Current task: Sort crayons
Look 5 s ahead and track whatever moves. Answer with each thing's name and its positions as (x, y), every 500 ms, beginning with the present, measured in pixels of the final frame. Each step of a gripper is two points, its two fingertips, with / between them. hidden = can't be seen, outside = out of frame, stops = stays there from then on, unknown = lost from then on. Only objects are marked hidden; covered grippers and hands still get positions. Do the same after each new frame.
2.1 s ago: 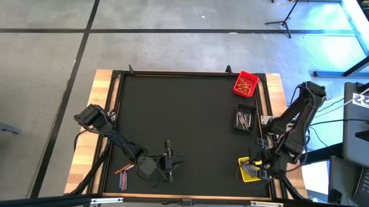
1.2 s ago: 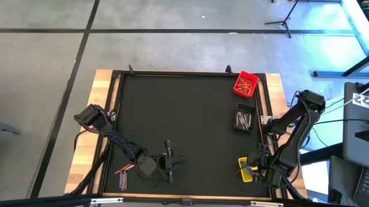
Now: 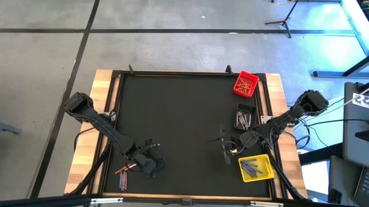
red crayon: hidden hidden hidden hidden (162, 160) (177, 155) (184, 155) (184, 158) (194, 146) (204, 133) (219, 99)
left gripper: (158, 155)/(157, 162) (145, 157)/(147, 163) (140, 158)/(141, 163) (144, 159)/(145, 162) (157, 159)/(158, 161) (177, 154)/(177, 156) (185, 154)/(185, 156) (184, 157)/(184, 159) (183, 155)/(183, 160) stops
right gripper: (206, 142)/(210, 152) (205, 144)/(209, 154) (204, 144)/(208, 155) (204, 144)/(208, 154) (204, 142)/(207, 153) (199, 143)/(203, 155) (192, 151)/(195, 162) (187, 156)/(189, 160) (196, 144)/(196, 148) (204, 132)/(204, 135) (219, 98)/(218, 101)

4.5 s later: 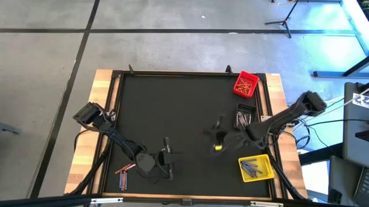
red crayon: (205, 132) (220, 97) (233, 89) (241, 88) hidden (244, 87) stops
left gripper: (183, 152)/(183, 161) (183, 152)/(183, 161) (183, 152)/(183, 161) (183, 152)/(183, 161) (183, 153)/(183, 162) (183, 154)/(183, 162) (174, 153)/(174, 161) (154, 156)/(155, 164) (137, 162)/(139, 168) (131, 164)/(134, 169) (131, 165)/(132, 168)
right gripper: (205, 131)/(204, 134) (220, 95)/(219, 98) (235, 88)/(233, 90) (242, 87)/(240, 89) (243, 85)/(238, 91) (215, 100)/(214, 108) (206, 134)/(208, 142) (206, 142)/(210, 151) stops

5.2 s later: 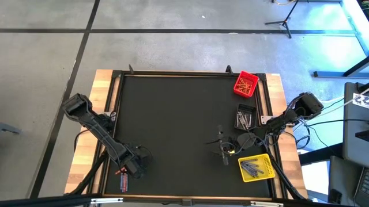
black crayon with pale wrapper: hidden hidden (170, 159) (181, 159) (191, 153) (199, 146) (208, 139) hidden hidden hidden (243, 120)
left gripper: (131, 165)/(132, 168) (144, 162)/(145, 164) (167, 158)/(167, 161) (182, 157)/(182, 160) (185, 158)/(184, 162) (184, 159)/(184, 164) (183, 159)/(183, 166) (184, 159)/(183, 166) (184, 159)/(183, 166) (179, 159)/(178, 166) (172, 159)/(172, 166)
right gripper: (204, 144)/(210, 152) (204, 144)/(210, 152) (204, 142)/(209, 153) (196, 148)/(201, 159) (198, 146)/(201, 155) (202, 142)/(204, 148) (207, 138)/(207, 141) (222, 129)/(222, 132) (238, 119)/(237, 123) (224, 128)/(225, 134) (204, 142)/(206, 151)

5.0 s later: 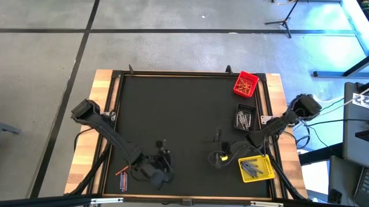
red crayon: (123, 170) (123, 170) hidden hidden hidden hidden hidden hidden (176, 152) (178, 152) (186, 146)
left gripper: (172, 159)/(172, 166) (140, 166)/(142, 172) (124, 167)/(127, 173) (123, 167)/(126, 172) (124, 167)/(126, 171) (128, 166)/(129, 169) (146, 161)/(147, 164) (165, 156)/(165, 158) (179, 152)/(179, 154) (180, 151)/(180, 154) (177, 150)/(174, 158)
right gripper: (204, 142)/(206, 151) (202, 142)/(206, 151) (202, 142)/(206, 151) (202, 142)/(206, 151) (202, 142)/(206, 151) (201, 142)/(205, 151) (196, 142)/(199, 152) (191, 142)/(193, 153) (185, 144)/(187, 154) (178, 151)/(179, 154) (186, 145)/(186, 148)

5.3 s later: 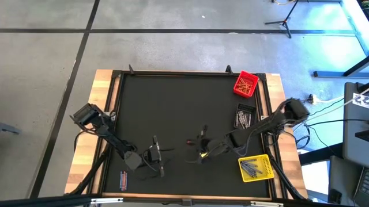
red crayon: (190, 143) (207, 123) (218, 107) (227, 97) (233, 92) (238, 88) (240, 87) hidden hidden (243, 87) (243, 87)
right gripper: (190, 141)/(190, 144) (208, 122)/(207, 125) (219, 106)/(218, 108) (227, 96)/(226, 99) (234, 91)/(232, 93) (239, 87)/(238, 89) (241, 86)/(239, 88) (243, 84)/(238, 90) (228, 86)/(225, 94) (207, 121)/(207, 130) (200, 141)/(204, 151)

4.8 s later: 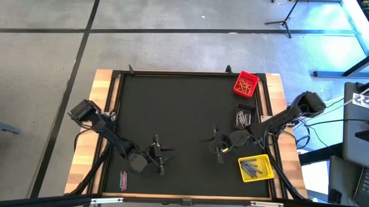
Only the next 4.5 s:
blue crayon: (121, 180) (121, 180) hidden hidden hidden hidden hidden hidden hidden (142, 171)
left gripper: (175, 149)/(172, 158) (158, 153)/(157, 161) (133, 170)/(138, 173) (121, 177)/(127, 179) (118, 180)/(123, 180) (119, 180)/(124, 181) (119, 180)/(125, 181) (120, 180)/(124, 181) (127, 176)/(130, 178) (139, 170)/(141, 173)

